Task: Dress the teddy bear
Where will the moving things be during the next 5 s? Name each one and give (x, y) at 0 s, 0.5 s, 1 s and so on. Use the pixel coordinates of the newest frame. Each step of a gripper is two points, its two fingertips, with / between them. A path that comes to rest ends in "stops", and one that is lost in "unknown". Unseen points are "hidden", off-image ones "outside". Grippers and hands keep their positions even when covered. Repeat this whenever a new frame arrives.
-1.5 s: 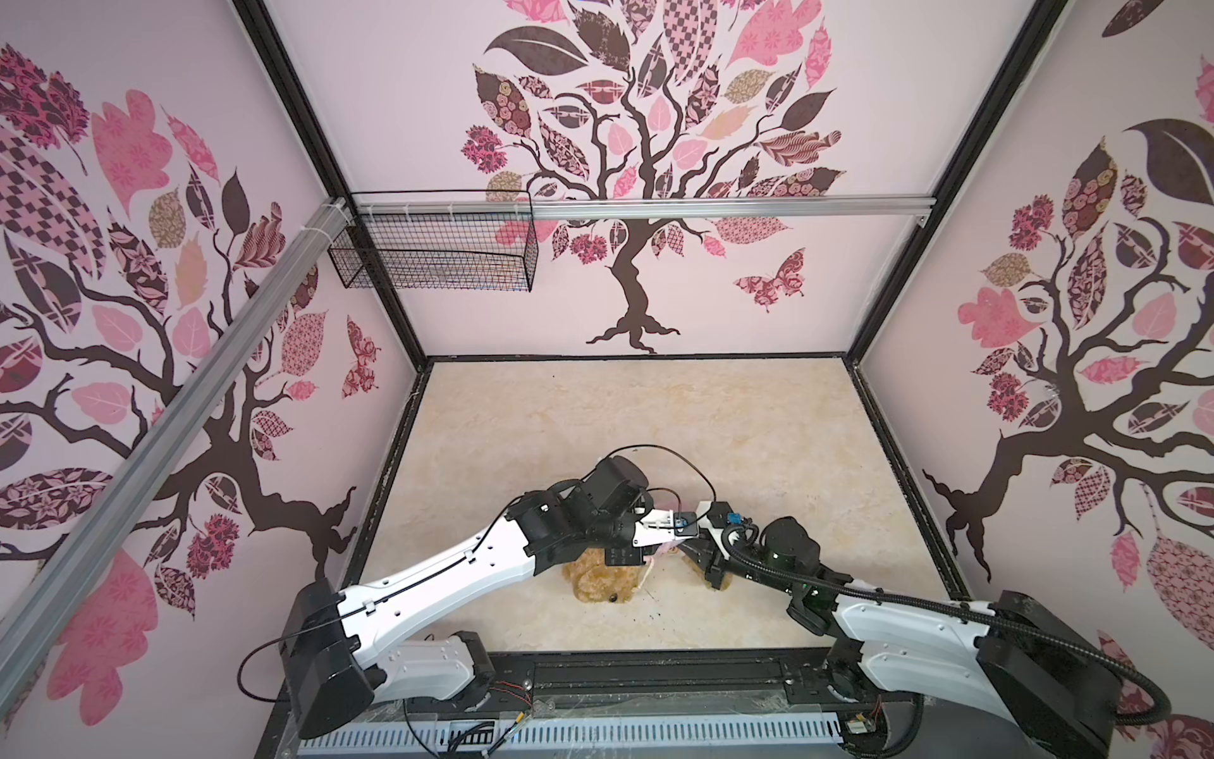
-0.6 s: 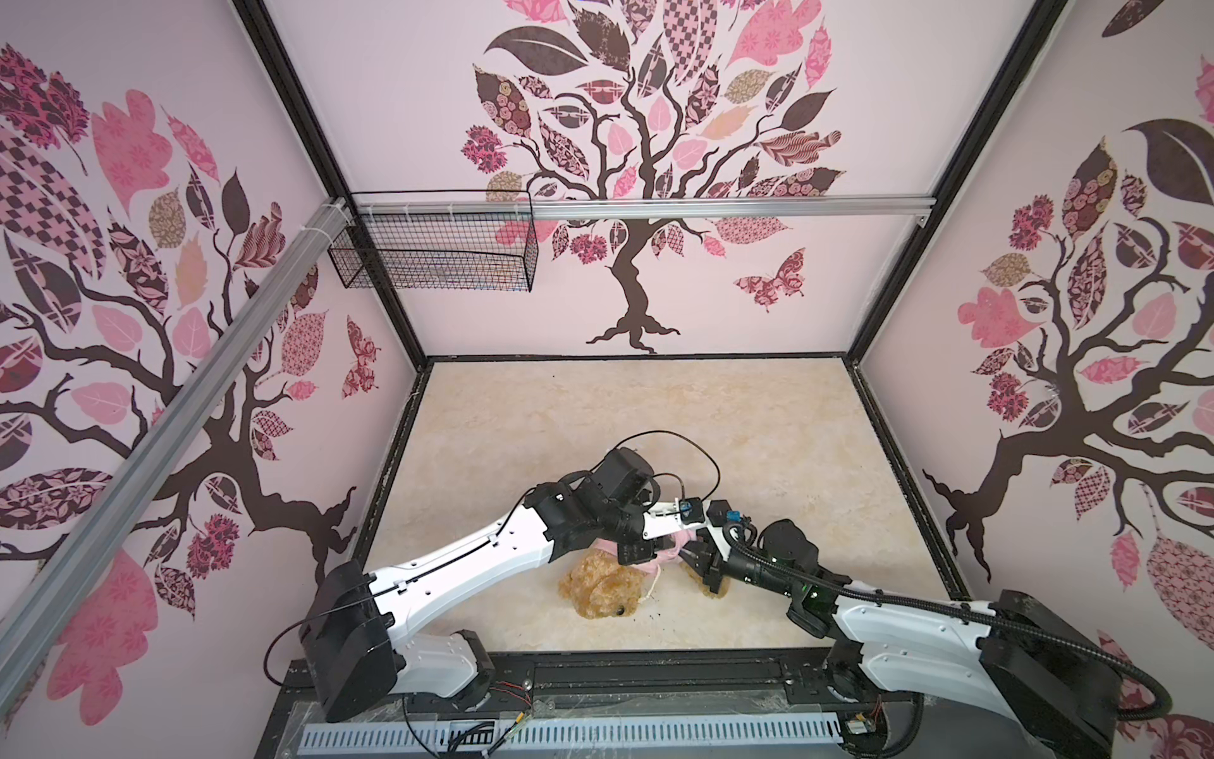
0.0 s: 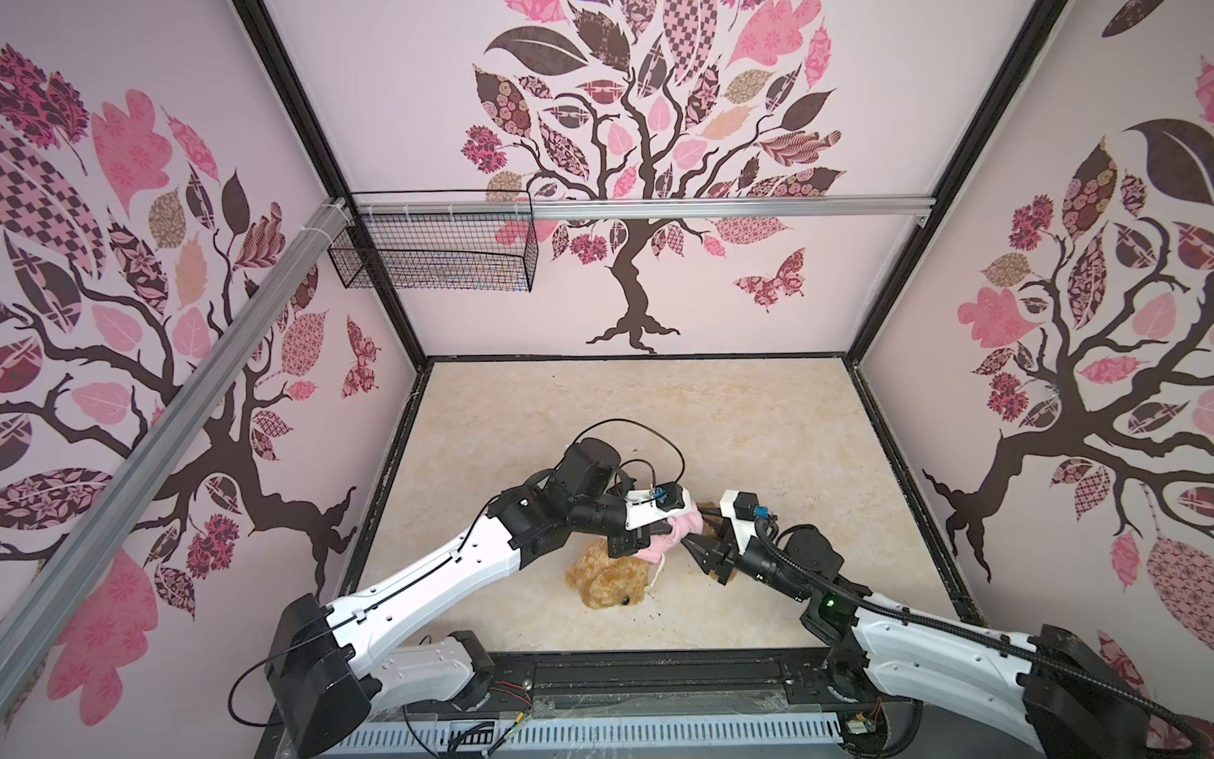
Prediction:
pink hoodie: (660, 528) (659, 526) (659, 525) (658, 524) (652, 536) (639, 546) (656, 522) (660, 524) (656, 537) stops
robot's left gripper: (674, 525)/(675, 529) (657, 516)/(658, 518) (643, 499)/(644, 500) (653, 513)/(654, 515) (652, 519)/(658, 538) (660, 529)/(663, 550) (662, 492)/(663, 493) (637, 491)/(649, 503) (658, 508)/(668, 541) (666, 524)/(669, 549) (666, 535)/(667, 537)
robot's right gripper: (676, 531)/(688, 510) (687, 519)/(688, 517) (682, 518)/(684, 516) (677, 526)/(678, 524) (672, 538)/(674, 535) (667, 544)/(668, 541) (676, 516)/(677, 514) (678, 527)/(680, 525) (673, 544)/(675, 542) stops

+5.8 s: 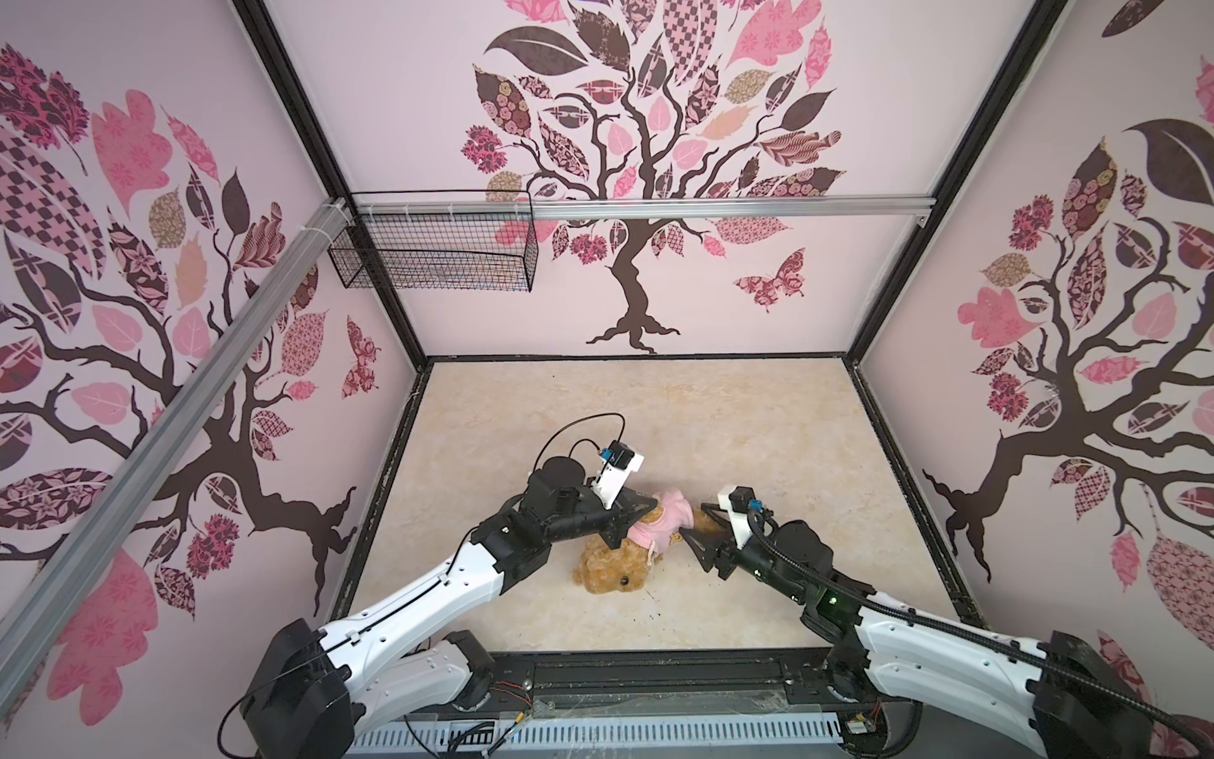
brown teddy bear: (651, 543) (653, 549) (653, 548) (654, 543) (660, 539) (662, 541) (658, 539) (660, 539) (661, 519) (661, 502) (651, 505)
pink hoodie: (658, 520) (653, 524) (650, 525) (649, 521) (653, 517) (647, 524) (647, 520) (647, 522) (654, 507) (659, 495) (648, 497)
robot's left gripper: (654, 502)/(655, 502) (656, 511)/(657, 512) (662, 517)/(663, 518) (655, 504)/(656, 504) (663, 498)/(664, 498) (670, 506)/(671, 507) (663, 502)/(664, 502) (659, 495)/(660, 495) (687, 497)/(688, 497) (605, 458)/(633, 455) (567, 509)/(596, 499)
robot's right gripper: (679, 530)/(701, 508) (658, 542)/(678, 506) (640, 533)/(653, 513) (638, 530)/(653, 511) (644, 529)/(663, 498) (639, 529)/(653, 502) (638, 520)/(652, 502) (639, 521)/(663, 497) (676, 513)/(706, 487) (690, 507)/(724, 485) (662, 515)/(676, 506)

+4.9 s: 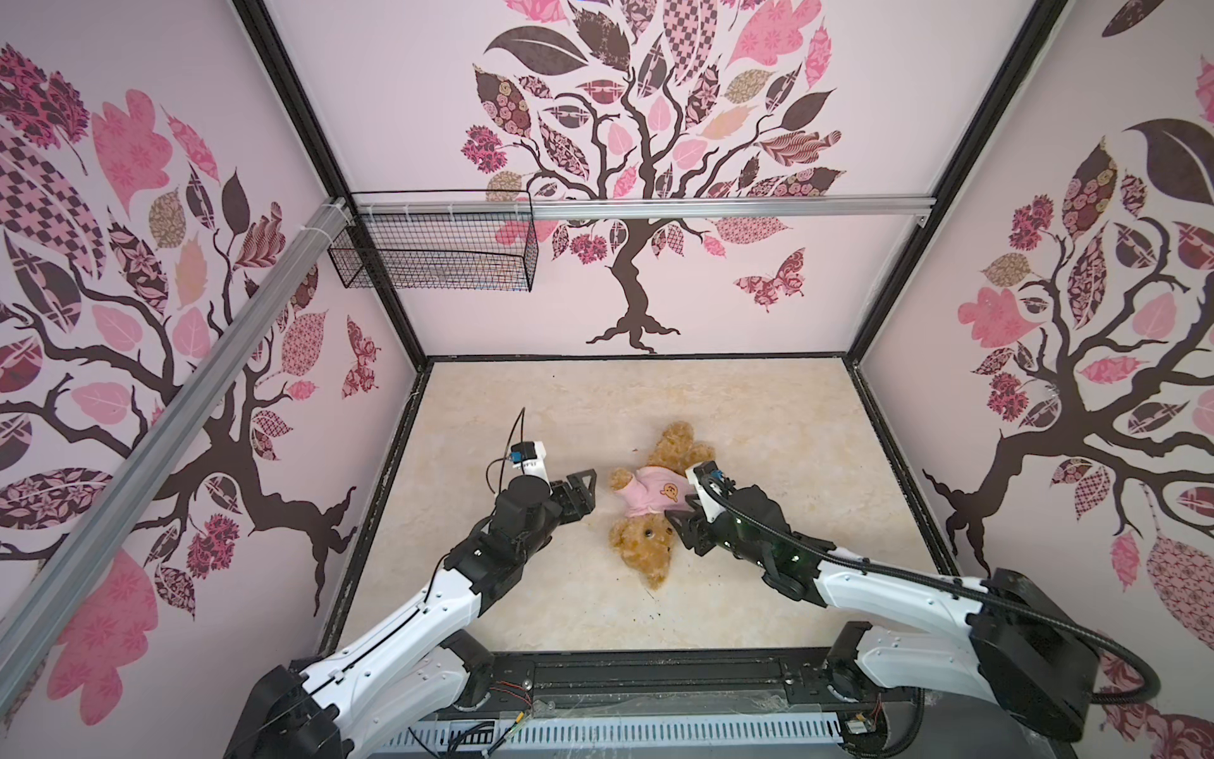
brown teddy bear: (658, 501) (620, 522) (626, 525) (643, 529) (649, 552) (651, 558) (651, 558) (649, 554) (641, 550) stops
pink hoodie: (656, 493) (615, 514) (620, 520) (641, 520) (641, 541) stops
robot's left gripper: (565, 483)/(596, 474) (541, 531)/(572, 518) (543, 556)/(575, 544) (565, 558)/(596, 550) (562, 490)/(598, 482) (573, 482)/(610, 479) (591, 514)/(628, 521) (593, 514)/(629, 521) (587, 503)/(623, 507) (582, 500)/(618, 501) (582, 497)/(618, 497)
robot's right gripper: (666, 513)/(686, 499) (613, 536)/(628, 524) (595, 471)/(616, 455) (639, 481)/(659, 471) (675, 515)/(699, 504) (685, 510)/(706, 498) (669, 549)/(683, 538) (655, 556)/(667, 551) (660, 546)/(661, 546) (668, 547)/(669, 547) (685, 563)/(686, 563)

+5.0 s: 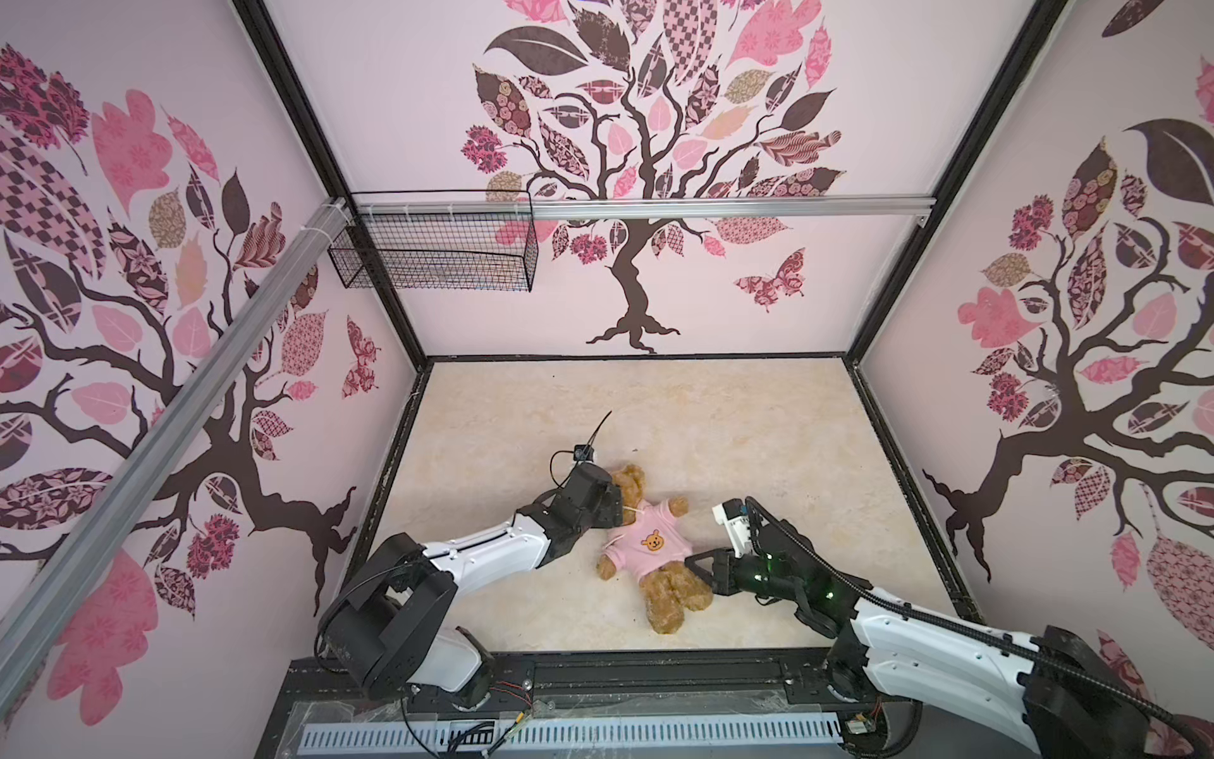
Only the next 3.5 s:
robot's left gripper: (582, 497)/(618, 497) (595, 477)/(630, 479) (593, 440)/(631, 443) (503, 455)/(553, 451) (462, 455)/(510, 447) (451, 464)/(497, 453) stops
robot's right gripper: (685, 563)/(686, 563) (675, 537)/(684, 533) (668, 554)/(678, 549) (721, 477)/(769, 469) (771, 467)/(819, 468) (776, 453)/(822, 456) stops

